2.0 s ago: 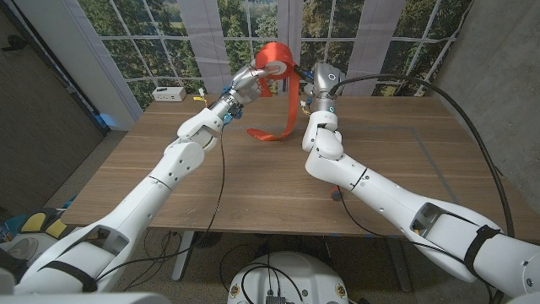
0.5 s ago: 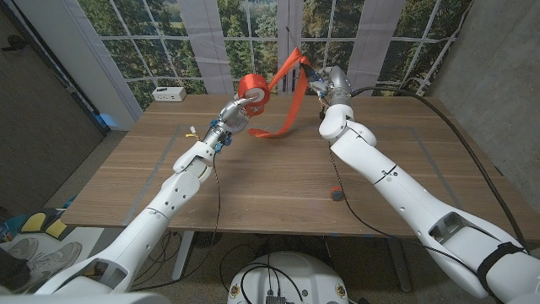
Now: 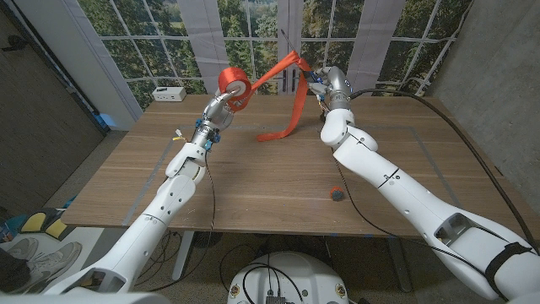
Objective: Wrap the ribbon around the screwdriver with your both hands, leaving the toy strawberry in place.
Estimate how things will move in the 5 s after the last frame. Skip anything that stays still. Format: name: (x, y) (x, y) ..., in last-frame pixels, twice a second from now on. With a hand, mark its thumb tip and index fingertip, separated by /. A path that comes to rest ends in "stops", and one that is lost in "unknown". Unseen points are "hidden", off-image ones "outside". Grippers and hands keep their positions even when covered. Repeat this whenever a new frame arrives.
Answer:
orange ribbon roll: (235, 84) (225, 77) (217, 72) (217, 61) (220, 49) (222, 34) (226, 17) (241, 9) (255, 2) (266, 1) (279, 1)
blue-handled screwdriver: (301, 63) (296, 65) (292, 68) (283, 76) (274, 85) (267, 91) (261, 99) (258, 104) (256, 108) (258, 107) (262, 105)
left robot hand: (238, 89)/(229, 83) (228, 82)/(218, 76) (220, 74)/(209, 71) (221, 64)/(209, 60) (224, 52)/(210, 48) (226, 37)/(212, 33) (232, 21)/(218, 17) (246, 10)/(232, 8) (258, 0)/(245, 0) (267, 0)/(254, 0) (278, 0)/(266, 0)
right robot hand: (310, 84)/(314, 72) (304, 81)/(307, 68) (302, 83)/(303, 69) (297, 90)/(296, 73) (289, 95)/(287, 79) (284, 100)/(281, 85) (281, 106)/(276, 91) (277, 111)/(271, 97) (273, 115)/(268, 101) (274, 114)/(270, 103) (276, 113)/(275, 102)

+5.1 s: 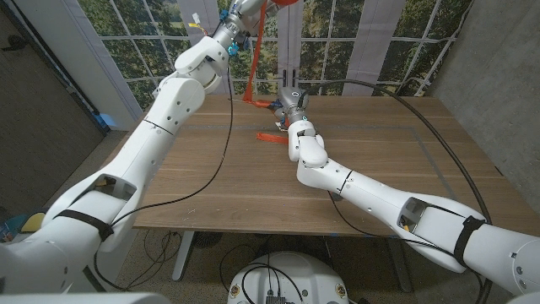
orange ribbon roll: (283, 1) (292, 8) (293, 27) (291, 50) (285, 68) (278, 86) (267, 96) (246, 93) (226, 87) (217, 82) (215, 84)
blue-handled screwdriver: (263, 104) (270, 98) (278, 90) (286, 84) (291, 80) (295, 76) (299, 71) (300, 65) (299, 64) (299, 67) (299, 76)
left robot hand: (281, 0)/(270, 0) (294, 9)/(280, 5) (297, 34)/(282, 23) (295, 57)/(281, 46) (288, 75)/(276, 65) (282, 92)/(271, 83) (270, 102)/(260, 94) (250, 99)/(239, 91) (232, 92)/(216, 84) (225, 86)/(205, 79) (222, 88)/(202, 79)
right robot hand: (277, 112)/(276, 101) (282, 108)/(283, 98) (290, 100)/(292, 91) (297, 95)/(299, 86) (301, 92)/(303, 83) (305, 90)/(308, 80) (308, 87)/(312, 77) (310, 85)/(314, 74) (309, 84)/(313, 72) (309, 86)/(313, 73) (311, 91)/(313, 78)

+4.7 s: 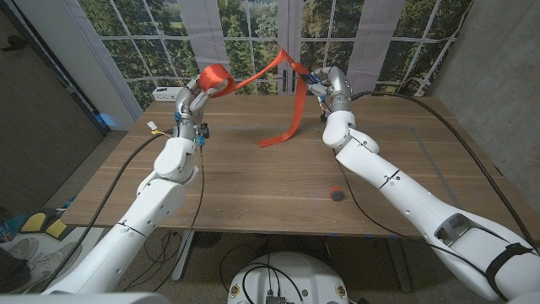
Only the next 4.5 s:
orange ribbon roll: (216, 80) (214, 86) (212, 93) (211, 100) (212, 108) (213, 119) (211, 130) (209, 139) (214, 157) (214, 159)
blue-handled screwdriver: (299, 68) (299, 80) (299, 96) (300, 113) (299, 125) (299, 132) (300, 138) (301, 141) (305, 140) (306, 140)
left robot hand: (224, 84)/(203, 78) (221, 90)/(200, 81) (218, 98)/(199, 85) (216, 106)/(199, 91) (215, 114)/(200, 98) (215, 124)/(202, 107) (211, 135)/(202, 117) (210, 138)/(200, 121) (211, 127)/(197, 112) (219, 110)/(202, 95)
right robot hand: (310, 87)/(313, 74) (313, 94)/(314, 81) (316, 102)/(315, 90) (317, 113)/(315, 104) (316, 124)/(314, 116) (316, 132)/(313, 124) (317, 136)/(315, 127) (318, 137)/(316, 128) (318, 135)/(317, 125) (312, 120)/(316, 109)

